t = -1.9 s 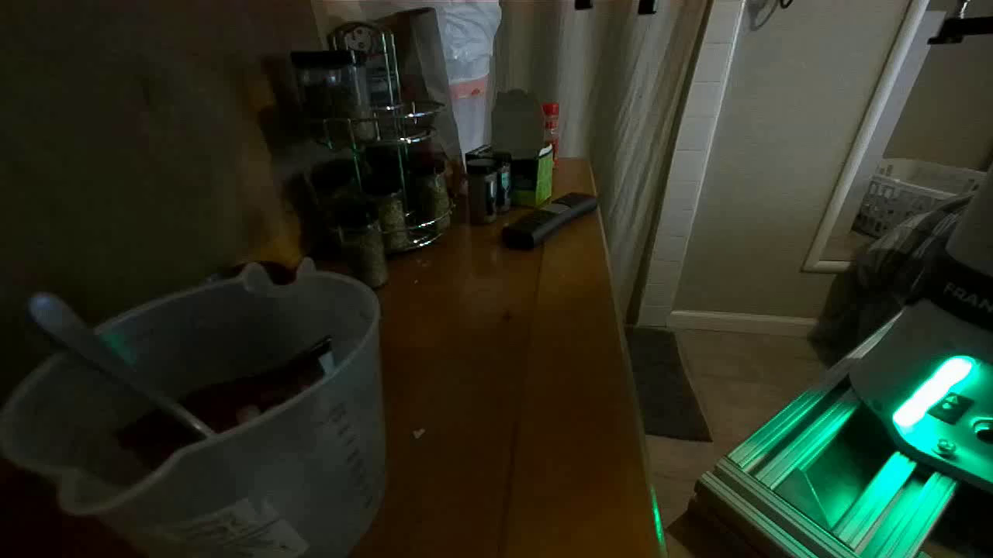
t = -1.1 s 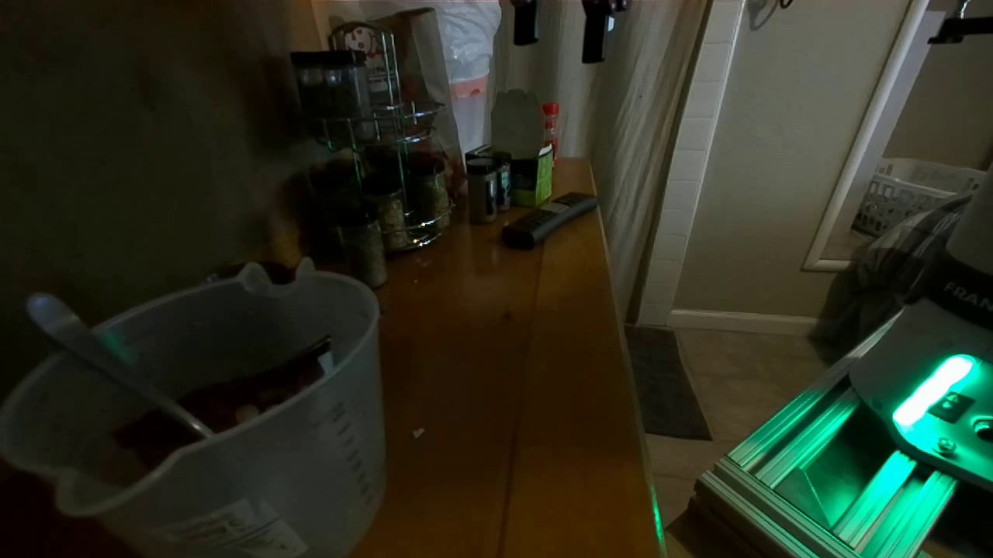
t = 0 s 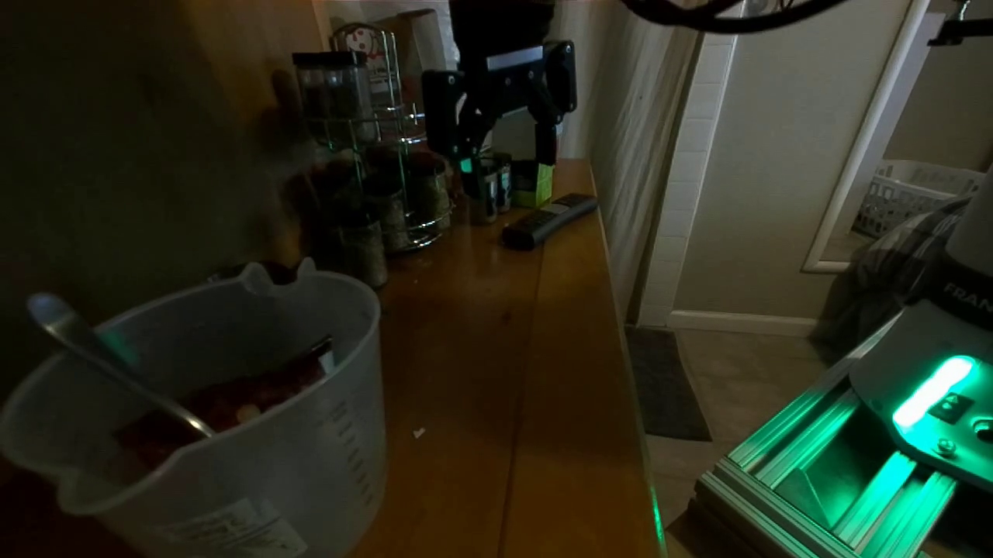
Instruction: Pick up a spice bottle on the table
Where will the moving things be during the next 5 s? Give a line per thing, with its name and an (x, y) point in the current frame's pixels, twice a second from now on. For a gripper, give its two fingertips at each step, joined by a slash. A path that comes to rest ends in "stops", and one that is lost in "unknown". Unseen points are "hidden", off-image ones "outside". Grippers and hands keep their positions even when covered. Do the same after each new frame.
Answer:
translucent measuring jug: (208, 422) (208, 422) (208, 422) (208, 422) (208, 422) (208, 422) (206, 423) (200, 428) (194, 434) stops
metal spoon: (127, 372) (127, 372) (127, 372) (127, 372) (127, 372) (127, 372) (126, 373) (119, 378) (113, 383) stops
gripper: (543, 161)/(477, 192) (488, 199)/(411, 215) (442, 268)/(366, 276) (416, 289)/(362, 297) (398, 296)/(353, 306) (393, 302)/(354, 312) (359, 310)/(345, 314) (303, 244)/(295, 246) (288, 237)/(281, 238) (297, 287)/(290, 289) (318, 283)/(259, 299)

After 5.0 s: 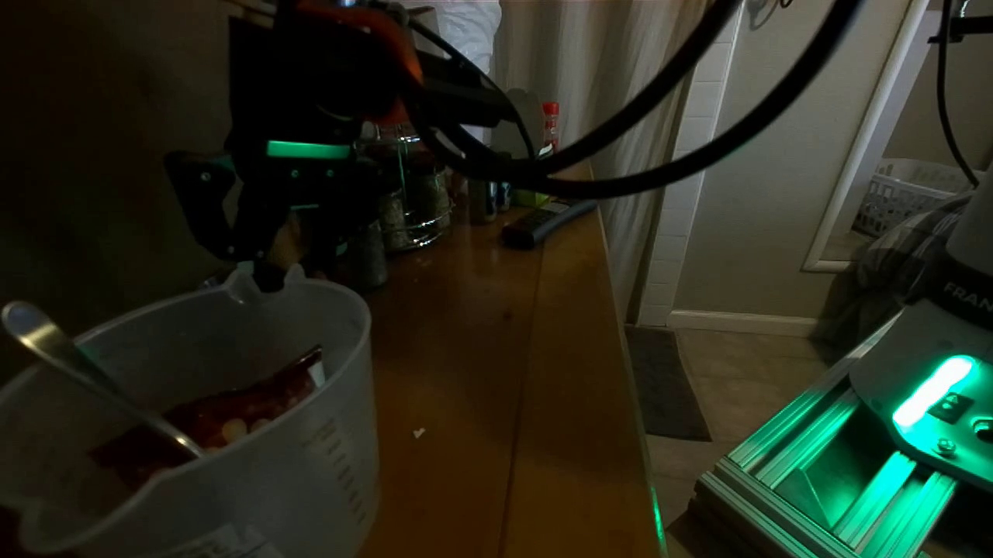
dark spice bottle: (276, 313) (276, 313) (276, 313) (276, 313) (276, 313) (276, 313) (276, 313) (276, 313) (276, 309) (276, 305) (315, 178)
gripper: (318, 283)/(259, 299) (333, 281)/(230, 310) (309, 313)/(201, 347) (305, 310)/(201, 341) (307, 309)/(206, 341) (305, 307)/(206, 342) (307, 304)/(217, 345) (310, 293)/(225, 335) (356, 298)/(286, 343) (355, 288)/(275, 329) (370, 221)/(261, 245)

